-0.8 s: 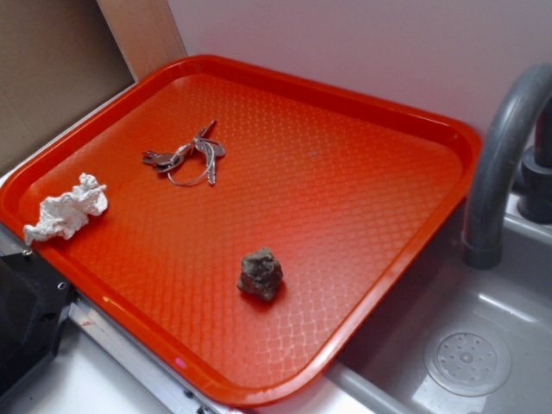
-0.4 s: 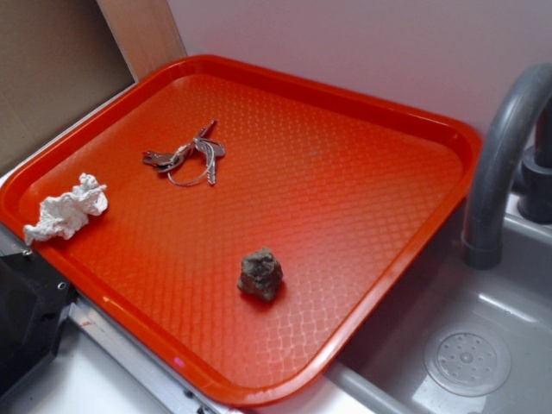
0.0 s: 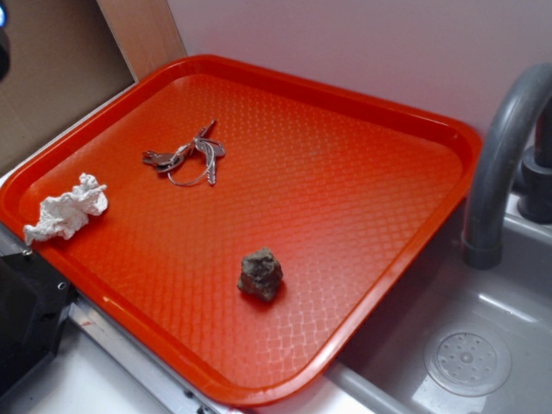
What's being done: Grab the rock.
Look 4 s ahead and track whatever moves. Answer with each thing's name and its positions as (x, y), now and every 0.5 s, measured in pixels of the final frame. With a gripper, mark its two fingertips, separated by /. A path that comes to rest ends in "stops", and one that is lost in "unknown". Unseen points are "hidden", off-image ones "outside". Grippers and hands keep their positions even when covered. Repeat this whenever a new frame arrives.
dark brown rock: (260, 274) (260, 274) (260, 274) (260, 274) (260, 274) (263, 274) (250, 255) (195, 164) (155, 91)
robot's right gripper: (3, 12)/(8, 48) (141, 57)/(104, 109) (263, 185)/(192, 233) (296, 269)/(213, 292) (316, 286)/(237, 311) (312, 299)/(254, 318) (287, 286)/(239, 304) (255, 208)/(208, 233) (166, 62)/(139, 94)

